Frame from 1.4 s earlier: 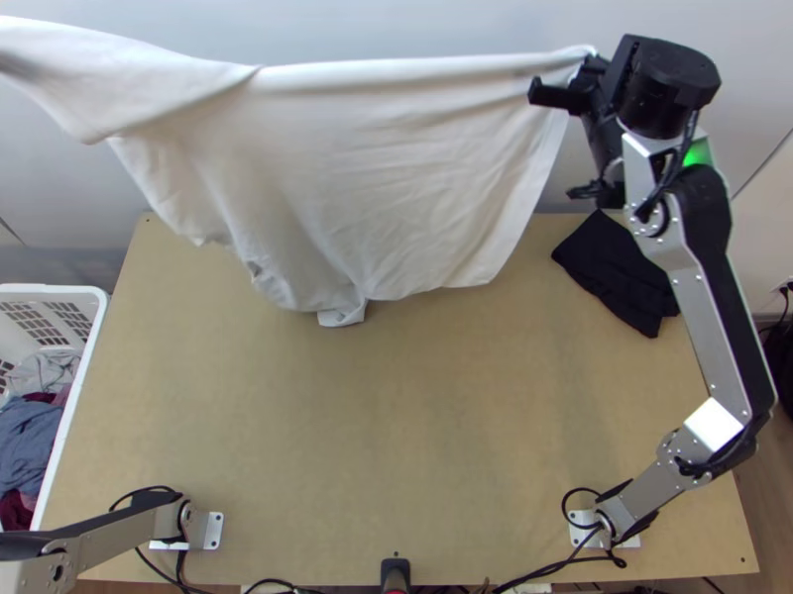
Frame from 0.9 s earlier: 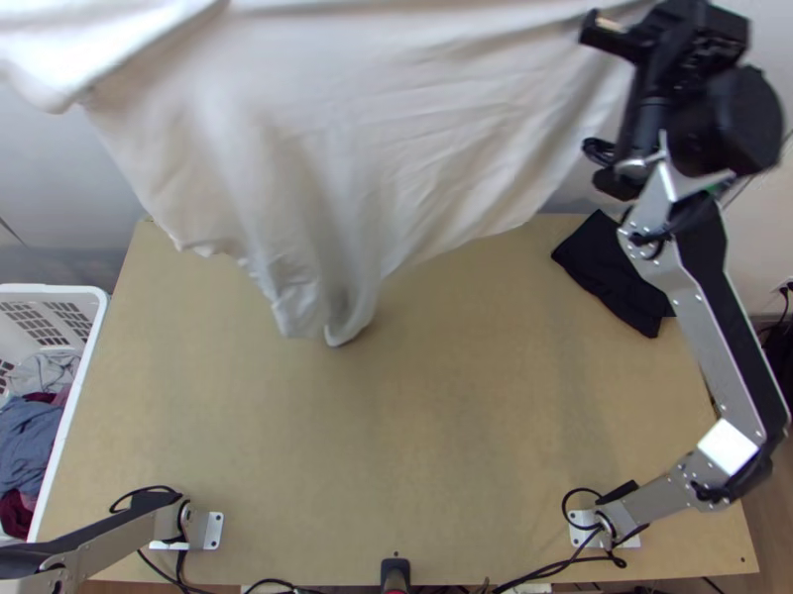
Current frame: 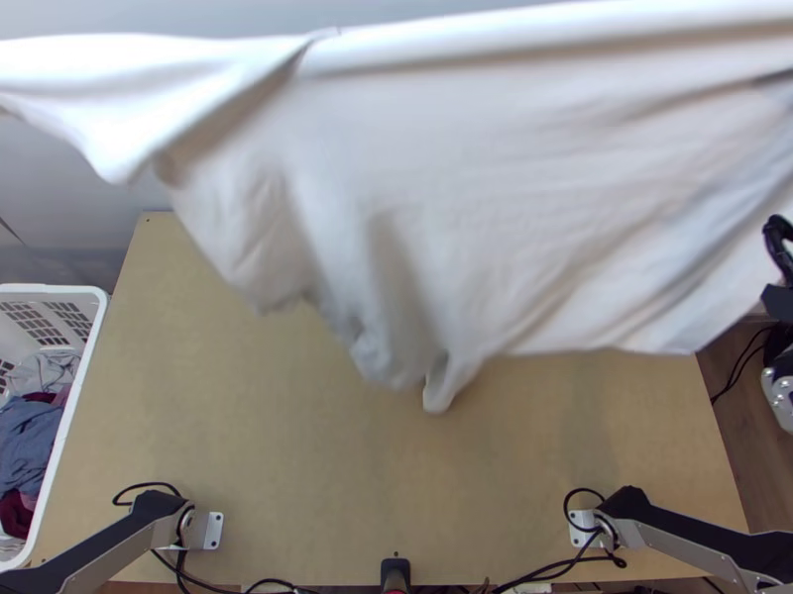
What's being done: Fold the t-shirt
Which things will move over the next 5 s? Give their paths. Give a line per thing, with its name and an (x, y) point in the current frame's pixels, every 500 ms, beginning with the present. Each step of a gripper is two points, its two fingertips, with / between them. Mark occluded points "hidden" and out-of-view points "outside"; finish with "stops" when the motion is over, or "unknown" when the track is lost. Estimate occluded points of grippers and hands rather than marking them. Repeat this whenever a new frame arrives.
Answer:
white t-shirt: (428, 186) (408, 238) (388, 290) (372, 332) (374, 334) (376, 333) stops
robot's left gripper: outside (73, 156)/(73, 156) (160, 211)/(160, 211) (168, 228)/(168, 228) (169, 236)/(169, 236) (173, 239)/(173, 239) (174, 241)/(174, 241) (171, 249)/(171, 249) (167, 258)/(167, 258) (169, 269)/(169, 269) (173, 270)/(173, 270)
robot's right gripper: outside (647, 57)/(647, 57) (483, 149)/(483, 149) (423, 189)/(424, 189) (394, 201)/(435, 206) (419, 205)/(467, 208) (461, 304)/(513, 297) (494, 336)/(550, 325) (496, 365)/(550, 347) (464, 431)/(506, 407) (450, 444)/(485, 426)

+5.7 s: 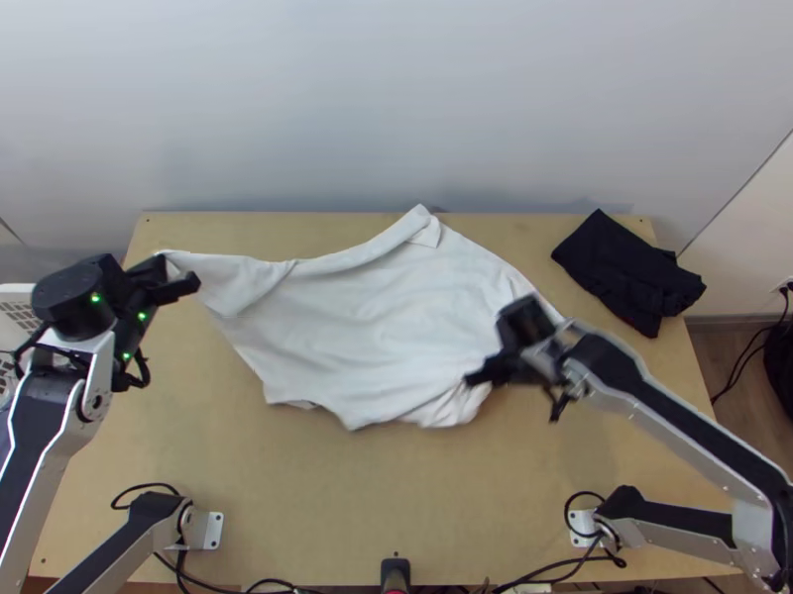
white t-shirt: (375, 318) (373, 301) (387, 292) (376, 264) (343, 222) (310, 179) (261, 235) (219, 281) (251, 297) (341, 287) (372, 301)
robot's left gripper: (163, 254)/(163, 254) (122, 256)/(122, 256) (166, 312)/(166, 312) (209, 339)/(209, 339) (95, 243)/(95, 243) outside outside outside outside (217, 34)/(217, 34) (288, 90)/(288, 90)
robot's right gripper: (483, 370)/(484, 369) (539, 283)/(540, 283) (544, 218)/(545, 218) (517, 151)/(519, 152) (508, 69)/(510, 69) (527, 4)/(530, 5) (464, 83)/(466, 83) (385, 239)/(387, 238) (346, 287)/(348, 286) (444, 244)/(445, 244) (514, 278)/(515, 278)

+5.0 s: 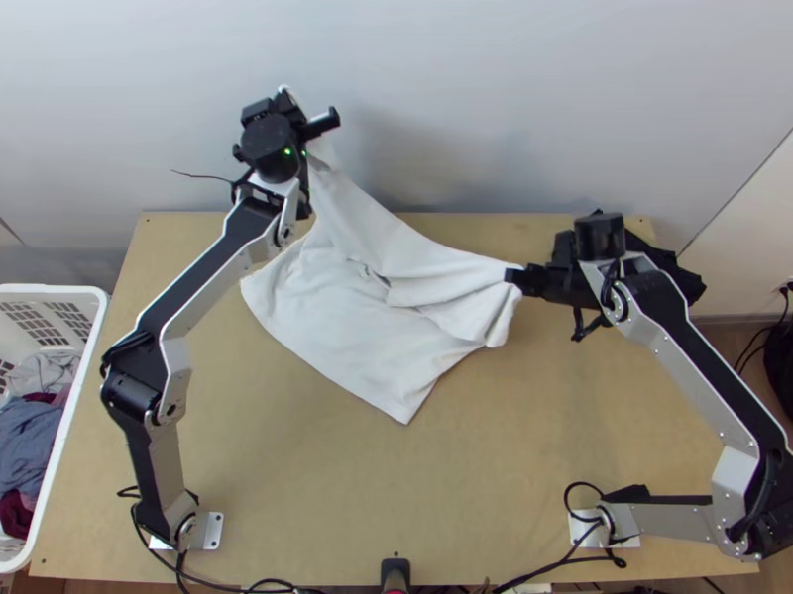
white t-shirt: (372, 301) (378, 303) (382, 304) (383, 304) (383, 304) (383, 304) (382, 303) (366, 314) (339, 334) (326, 364) (325, 369)
robot's left gripper: (288, 90)/(288, 90) (293, 124)/(335, 109) (298, 179)/(341, 169) (328, 297)/(368, 301) (360, 350)/(396, 366) (382, 372)/(415, 393) (395, 382)/(401, 386) (371, 396)/(371, 396) (290, 442)/(290, 442) (261, 451)/(273, 460) (242, 393)/(284, 400)
robot's right gripper: (514, 278)/(515, 278) (533, 290)/(537, 291) (521, 281)/(559, 297) (517, 280)/(555, 297) (517, 277)/(555, 294) (512, 270)/(550, 288) (511, 271)/(550, 289) (501, 268)/(541, 284) (466, 260)/(507, 271) (445, 266)/(487, 274) (404, 296)/(447, 295)

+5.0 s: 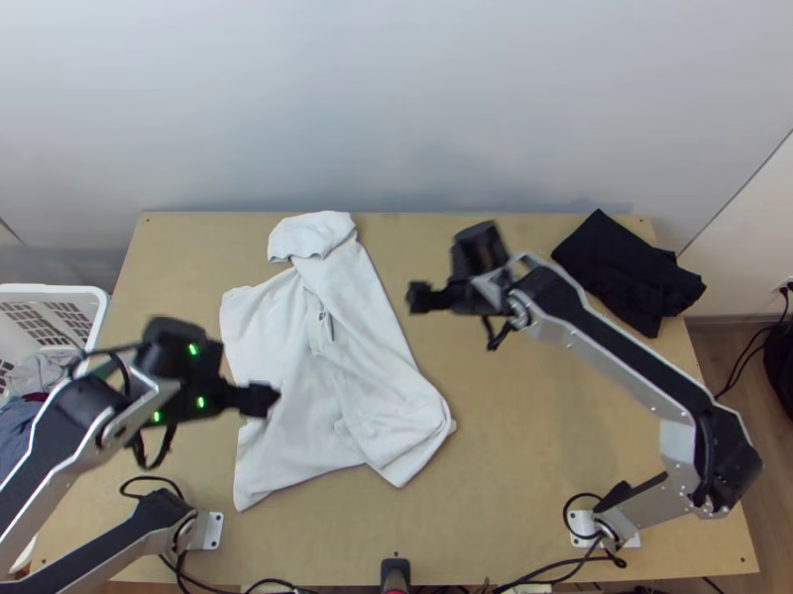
white t-shirt: (325, 369) (325, 369) (325, 369) (325, 369) (325, 369) (359, 363) (393, 356) (414, 357) stops
robot's left gripper: (242, 393)/(284, 400) (215, 333)/(255, 318) (208, 330)/(247, 314) (206, 332)/(244, 316) (205, 334)/(243, 317) (211, 329)/(250, 314) (225, 324)/(265, 311) (236, 323)/(276, 312) stops
robot's right gripper: (404, 296)/(447, 295) (344, 345)/(386, 329) (318, 358)/(356, 337) (317, 352)/(337, 340) (324, 342)/(324, 342) (412, 271)/(412, 271) (568, 287)/(568, 287) (588, 284)/(625, 292) (479, 266)/(517, 270) (446, 264)/(481, 268) (466, 271)/(468, 272)

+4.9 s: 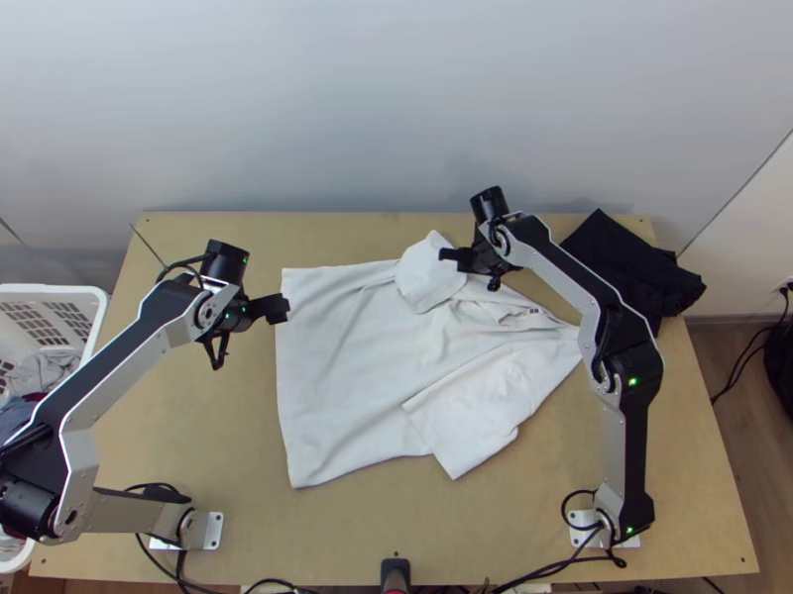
white t-shirt: (415, 358) (418, 353) (422, 350) (427, 348) (428, 348) (428, 348) (428, 348) (427, 344) (410, 343) (386, 351) (376, 357)
robot's left gripper: (238, 324)/(280, 314) (244, 325)/(285, 317) (248, 332)/(290, 325) (252, 361)/(295, 360) (259, 402)/(302, 410) (266, 433)/(307, 447) (278, 459)/(314, 476) (297, 456)/(297, 456) (235, 406)/(235, 406) (199, 453)/(199, 453) (194, 420)/(232, 425)
robot's right gripper: (462, 268)/(468, 269) (502, 219)/(503, 219) (527, 166)/(553, 173) (530, 184)/(573, 196) (538, 196)/(587, 213) (561, 242)/(611, 260) (561, 272)/(611, 287) (550, 273)/(600, 287) (527, 279)/(576, 287) (507, 292)/(556, 297) (501, 296)/(550, 300)

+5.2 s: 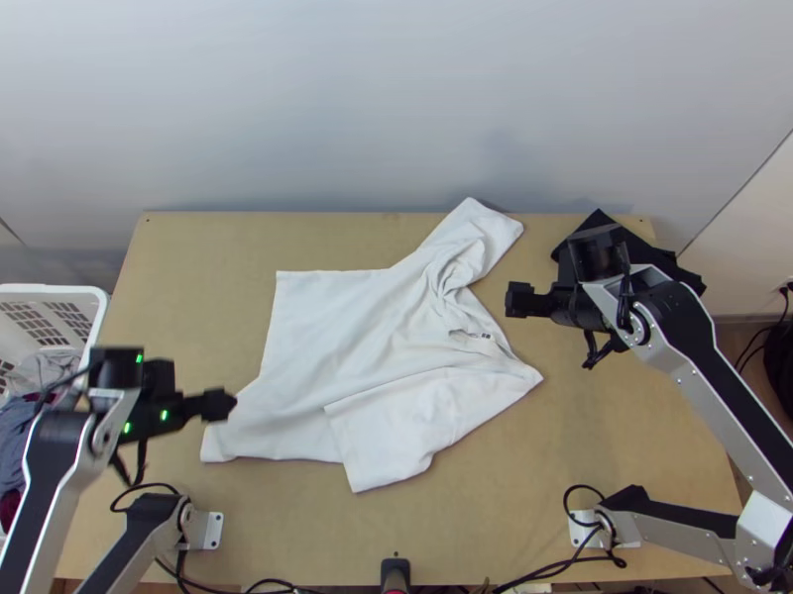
white t-shirt: (375, 358) (375, 358) (375, 358) (375, 357) (369, 350) (336, 334) (330, 328) stops
robot's left gripper: (198, 409)/(238, 404) (218, 327)/(256, 313) (247, 277)/(285, 270) (265, 280)/(293, 276) (272, 259)/(272, 259) (222, 227)/(222, 227) (199, 224)/(235, 214) (212, 222)/(257, 214) (194, 296)/(243, 290) (198, 333)/(246, 328) (205, 344)/(253, 341)
robot's right gripper: (502, 297)/(550, 301) (509, 301)/(557, 306) (516, 302)/(564, 308) (516, 303)/(564, 310) (508, 307)/(556, 312) (475, 318)/(522, 317) (453, 314)/(498, 311) (410, 309)/(451, 303) (385, 312)/(422, 304) (406, 301)/(412, 299) (424, 289)/(426, 288)

